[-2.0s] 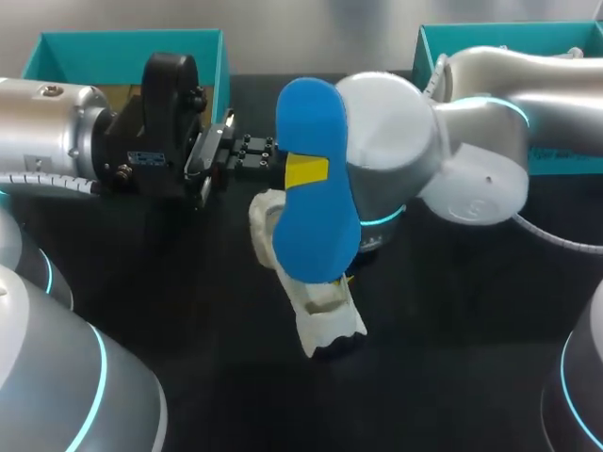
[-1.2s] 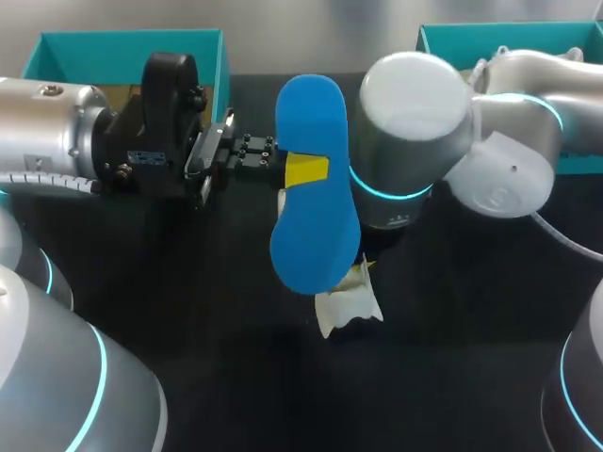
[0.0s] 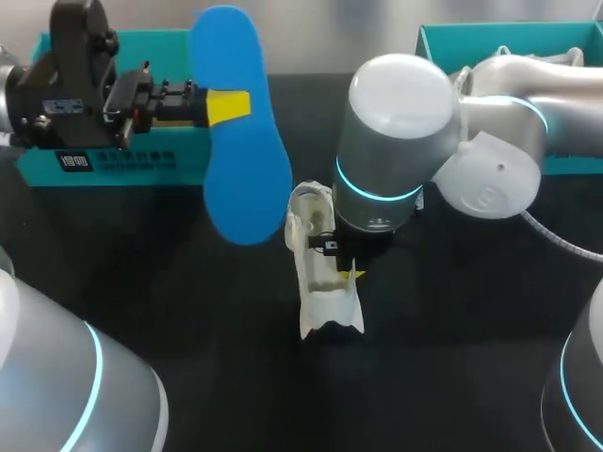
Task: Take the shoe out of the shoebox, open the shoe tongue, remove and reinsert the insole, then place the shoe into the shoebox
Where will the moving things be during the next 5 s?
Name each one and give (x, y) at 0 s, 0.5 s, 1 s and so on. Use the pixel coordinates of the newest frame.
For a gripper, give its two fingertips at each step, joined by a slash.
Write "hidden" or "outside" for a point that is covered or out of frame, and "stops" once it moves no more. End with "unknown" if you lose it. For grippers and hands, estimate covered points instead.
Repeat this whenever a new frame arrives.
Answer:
blue and black insole: (241, 131) (236, 132) (232, 133) (227, 135) stops
white sneaker with dark logo: (324, 260) (323, 266) (322, 273) (321, 280) stops
robot's left gripper: (248, 106)/(248, 108) (232, 109)/(232, 112) stops
robot's right gripper: (347, 279)/(350, 279) (344, 287)/(346, 287) (343, 298)/(345, 298) (340, 305)/(349, 305) (325, 288)/(371, 297) (338, 270)/(388, 283) (338, 226)/(385, 250) (367, 199)/(404, 231) (373, 160)/(397, 202) (376, 140)/(383, 186) (374, 131)/(378, 179)

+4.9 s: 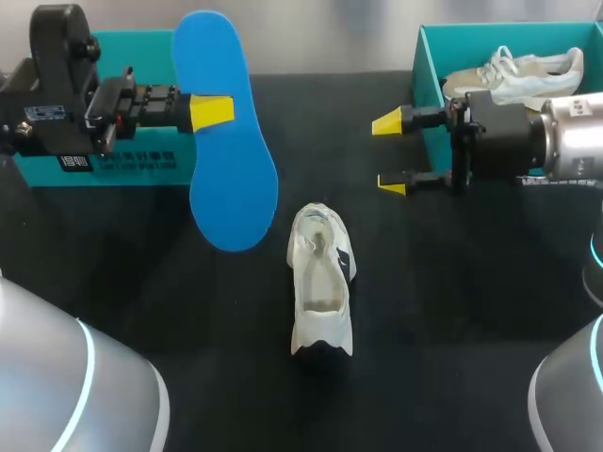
blue and black insole: (227, 135) (220, 125) (230, 130) (239, 142) (242, 141) (252, 149) (263, 157) (275, 170) (283, 181) (288, 186) (293, 188)
robot's left gripper: (232, 111)/(232, 114) (226, 116)/(226, 120) (234, 132)/(234, 137) (244, 147)/(244, 152) (249, 156)/(249, 160) (264, 173)/(264, 175) (272, 179)/(273, 182) (286, 197)/(287, 200) (297, 206)/(297, 208) (301, 209)/(301, 211) (306, 210)/(306, 212)
robot's right gripper: (371, 138)/(377, 184) (381, 129)/(379, 180) (378, 126)/(375, 179) (377, 126)/(374, 179) (377, 126)/(375, 179) (376, 126)/(374, 179) (355, 125)/(355, 179) (329, 126)/(333, 175) (309, 150)/(311, 197) (304, 172)/(305, 191) (303, 174)/(305, 190)

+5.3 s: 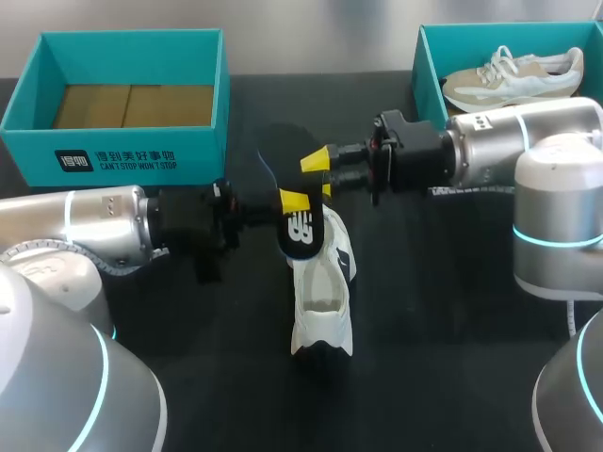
robot's left gripper: (307, 210)/(307, 212) (308, 208)/(307, 210) (307, 202)/(307, 213) (267, 168)/(264, 209) (243, 147)/(224, 187) (265, 102)/(234, 147) (303, 77)/(254, 113) (328, 60)/(268, 83) (339, 79)/(273, 87) (328, 68)/(264, 80) (287, 94)/(228, 121)
robot's right gripper: (301, 174)/(303, 188) (300, 178)/(300, 181) (298, 178)/(298, 180) (301, 185)/(301, 187) stops

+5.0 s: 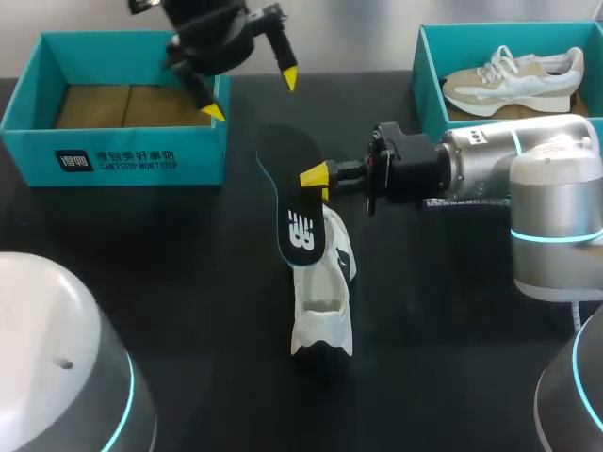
robot's left gripper: (287, 94)/(228, 121) (260, 92)/(212, 133) (239, 107)/(207, 153) (227, 112)/(215, 161) (234, 129)/(229, 174) (241, 142)/(238, 186) (260, 153)/(259, 184) (280, 162)/(280, 184) (290, 161)/(289, 180) (292, 164)/(292, 177) (295, 169)/(295, 174)

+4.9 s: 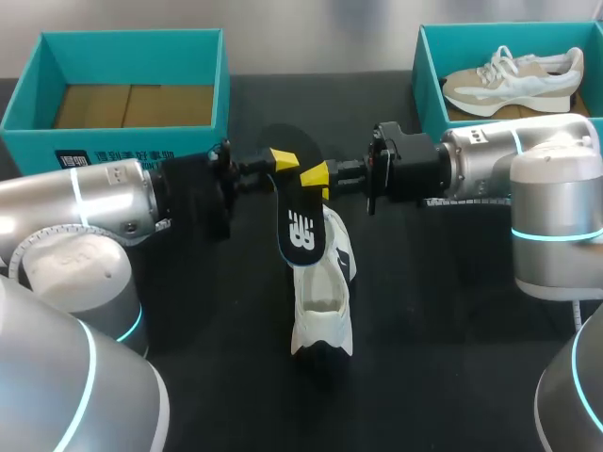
blue and black insole: (294, 190) (289, 194) (280, 202) (256, 230) (234, 248) (218, 273) (209, 299) (203, 321) (211, 351) (224, 357) (241, 361)
robot's left gripper: (295, 167)/(295, 176) (296, 170)/(296, 173) (282, 179)/(282, 182) (262, 208)/(261, 212) (241, 227)/(240, 231) (242, 248)/(241, 252) (226, 263)/(225, 268) (240, 300)/(239, 304) (250, 337)/(250, 342) (255, 336)/(254, 341) (273, 338)/(273, 342)
robot's right gripper: (301, 188)/(301, 190) (301, 189)/(301, 191) (318, 174)/(321, 203) (343, 173)/(344, 208) (365, 207)/(368, 217) (370, 241)/(373, 229) (382, 274)/(380, 246) (396, 294)/(388, 255) (408, 318)/(397, 273) (409, 324)/(400, 277) (402, 330)/(393, 281)

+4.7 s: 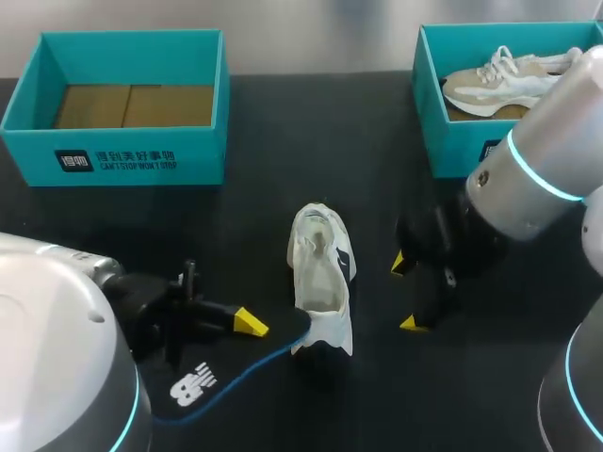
blue and black insole: (231, 360) (247, 361) (259, 361) (259, 353) (258, 347) (264, 345) (274, 340) (283, 337) (289, 333) (295, 328) (301, 323)
robot's left gripper: (263, 340)/(262, 345) (276, 342)/(276, 347) (288, 343)/(288, 347) (286, 336)/(285, 340) (285, 329)/(285, 333) (284, 329)/(283, 333) (296, 321)/(296, 325) (303, 319)/(303, 323) (311, 319)/(311, 323) (317, 312)/(317, 316) (316, 312)/(316, 316)
robot's right gripper: (406, 330)/(397, 281) (398, 328)/(387, 280) (385, 328)/(373, 280) (371, 331)/(370, 285) (363, 332)/(365, 286) stops

